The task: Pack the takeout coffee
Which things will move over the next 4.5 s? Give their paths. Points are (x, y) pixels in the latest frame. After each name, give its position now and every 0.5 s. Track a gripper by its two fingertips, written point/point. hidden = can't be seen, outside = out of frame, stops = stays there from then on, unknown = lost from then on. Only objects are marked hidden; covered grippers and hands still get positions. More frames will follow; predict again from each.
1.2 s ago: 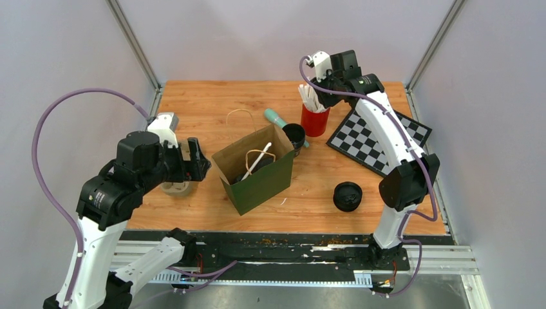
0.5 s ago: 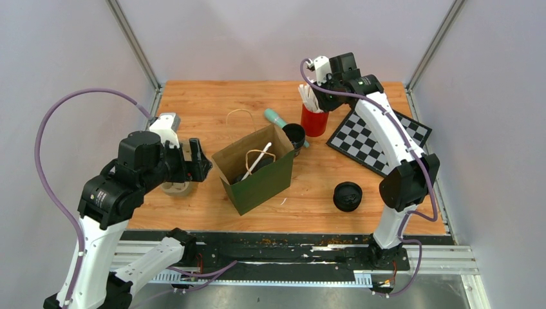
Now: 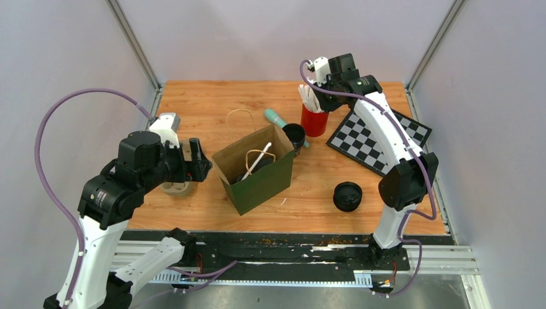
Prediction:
white wrapped straw: (315, 102) (315, 102) (317, 99) (328, 99) (335, 109) (299, 133) (277, 137) (258, 140) (255, 166) (255, 168)
robot's left gripper: (184, 162)/(211, 163) (184, 162)/(211, 163) (186, 161)/(213, 162) (192, 157)/(218, 159) (191, 154)/(217, 157) (186, 148)/(213, 151) (180, 146)/(207, 149) (177, 155)/(205, 158) (176, 154)/(204, 157) (177, 139)/(205, 142)
robot's right gripper: (323, 107)/(327, 104) (323, 108)/(324, 108) (326, 98)/(327, 97) (348, 92)/(349, 92) (363, 116)/(364, 116) (339, 134)/(340, 133) (315, 131)/(315, 131) (291, 124)/(292, 123) (279, 129)/(282, 124) (310, 122)/(332, 108)

